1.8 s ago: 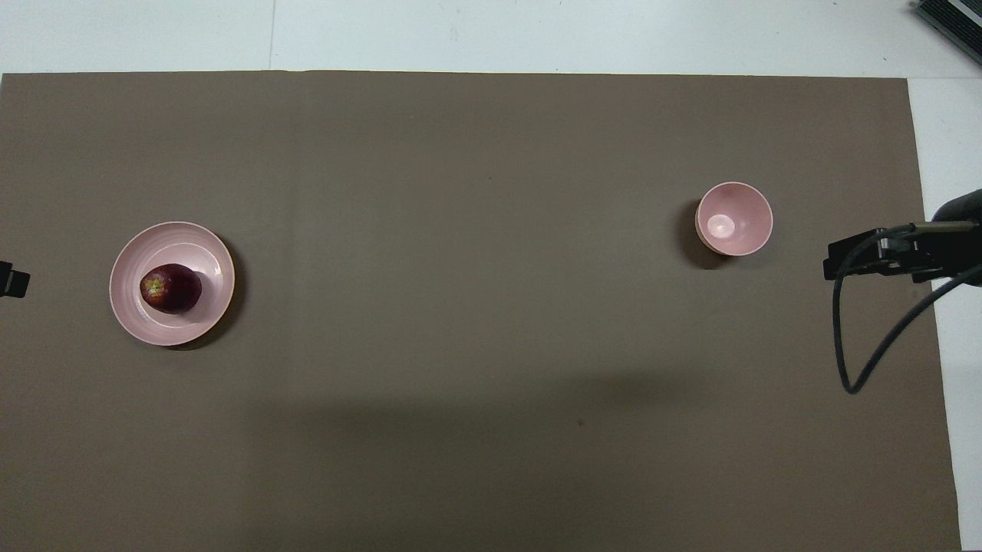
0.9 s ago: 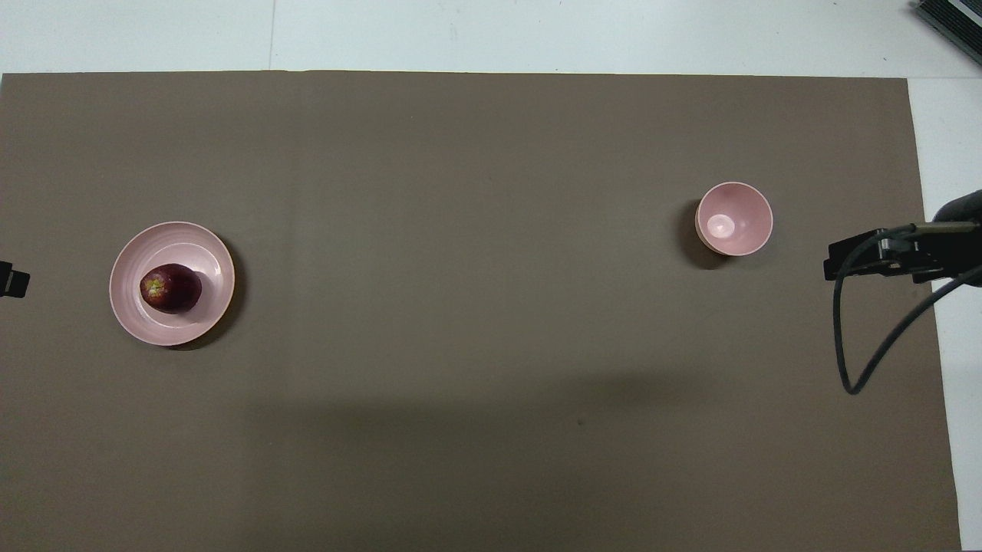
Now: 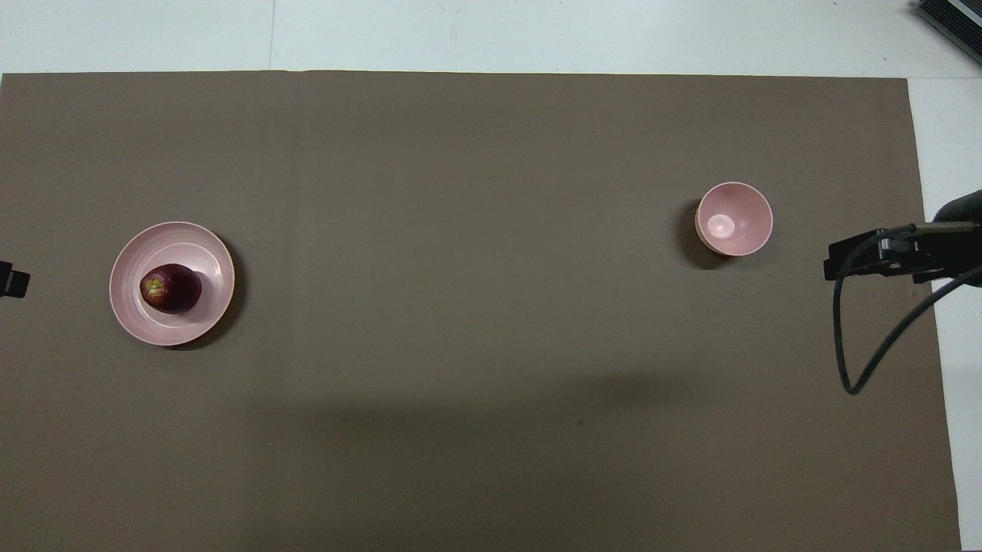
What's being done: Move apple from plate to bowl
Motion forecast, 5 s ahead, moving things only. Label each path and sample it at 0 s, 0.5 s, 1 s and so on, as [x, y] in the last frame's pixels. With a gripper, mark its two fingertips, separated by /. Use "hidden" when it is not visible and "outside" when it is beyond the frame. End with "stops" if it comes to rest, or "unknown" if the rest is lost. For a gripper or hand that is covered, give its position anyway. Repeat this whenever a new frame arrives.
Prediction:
dark red apple: [170, 288] [170, 288] [170, 288] [170, 288] [170, 288] [170, 288] [170, 288] [170, 288] [170, 288] [173, 285] [173, 258]
left gripper: [28, 285]/[22, 287] [28, 285]/[22, 287] [28, 285]/[22, 287] [28, 286]/[22, 287] [23, 286]/[16, 287] [92, 276]/[84, 277] [141, 281]/[135, 284] [175, 306]/[163, 306] [205, 294]/[172, 296] [202, 289]/[175, 292] [200, 261]/[176, 266]
right gripper: [913, 279]/[913, 233] [913, 279]/[913, 233] [913, 279]/[913, 233] [911, 280]/[911, 233] [908, 281]/[908, 233] [908, 281]/[908, 233] [913, 281]/[913, 233] [911, 281]/[911, 233] [881, 282]/[881, 234] [770, 280]/[767, 225] [672, 287]/[663, 227]

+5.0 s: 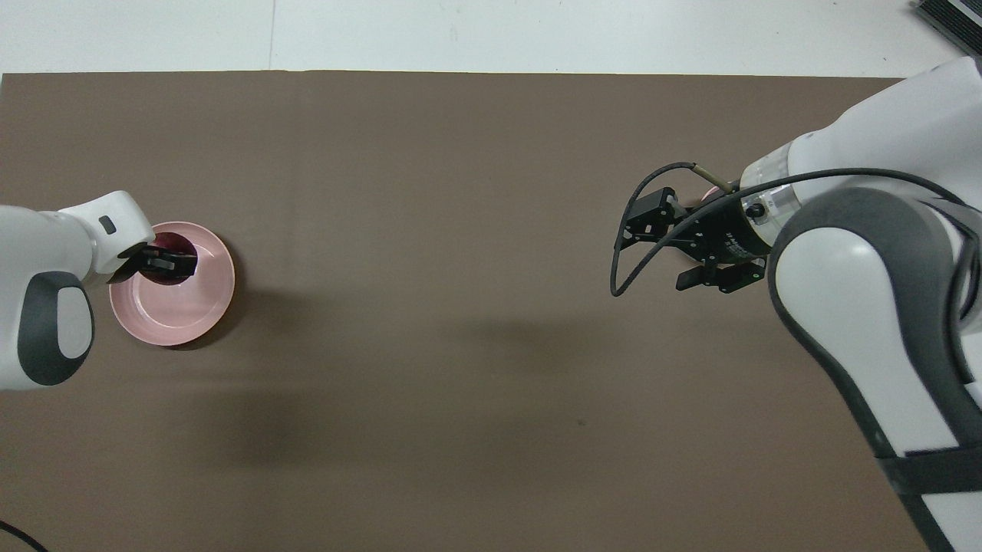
dark red apple: [167, 259] [231, 241] [378, 231] [465, 224] [496, 241] [512, 256] [516, 261] [525, 276] [528, 281] stops
left gripper: [195, 264]/[170, 268] [251, 234]/[234, 242] [397, 219]/[387, 231] [483, 209]/[473, 224] [515, 228]/[506, 241] [534, 245]/[524, 256] [539, 251]/[528, 261] [549, 267]/[539, 276] [553, 273]/[542, 281] stops
right gripper: [677, 287]/[669, 227] [616, 293]/[601, 227] [566, 297]/[552, 221] [554, 313]/[537, 236] [575, 309]/[565, 231] [571, 311]/[561, 234] [554, 313]/[544, 235] [548, 310]/[540, 232] [545, 311]/[537, 234] [535, 315]/[527, 243] [531, 317]/[522, 248]

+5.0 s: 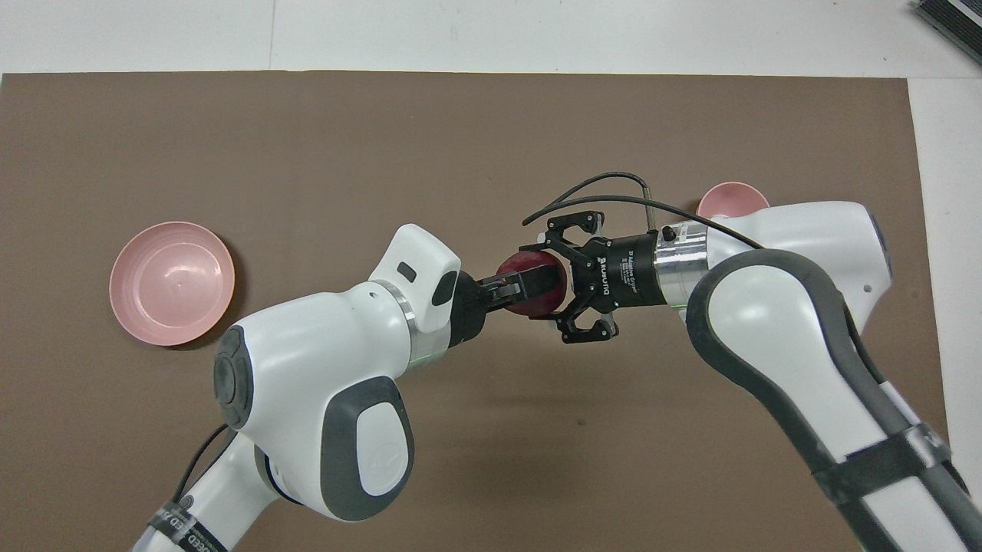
dark red apple: [531, 284] [550, 282] [571, 280] [650, 257] [736, 245] [741, 238] [739, 225] [738, 220] [739, 228] stops
left gripper: [557, 278]/[545, 285] [543, 270]/[533, 277] [527, 262]/[519, 270] [390, 278]/[382, 283] [269, 248]/[260, 254] [168, 239]/[160, 245] [130, 244]/[123, 250] [105, 254]/[97, 258] [79, 262]/[71, 264] stops
right gripper: [529, 317]/[520, 248] [548, 314]/[539, 248] [568, 309]/[558, 248] [653, 282]/[640, 233] [734, 265]/[728, 224] [739, 259]/[734, 215] [742, 244]/[735, 198] [763, 233]/[754, 185] [834, 243]/[829, 198] [916, 270]/[913, 224] [938, 278]/[936, 229]

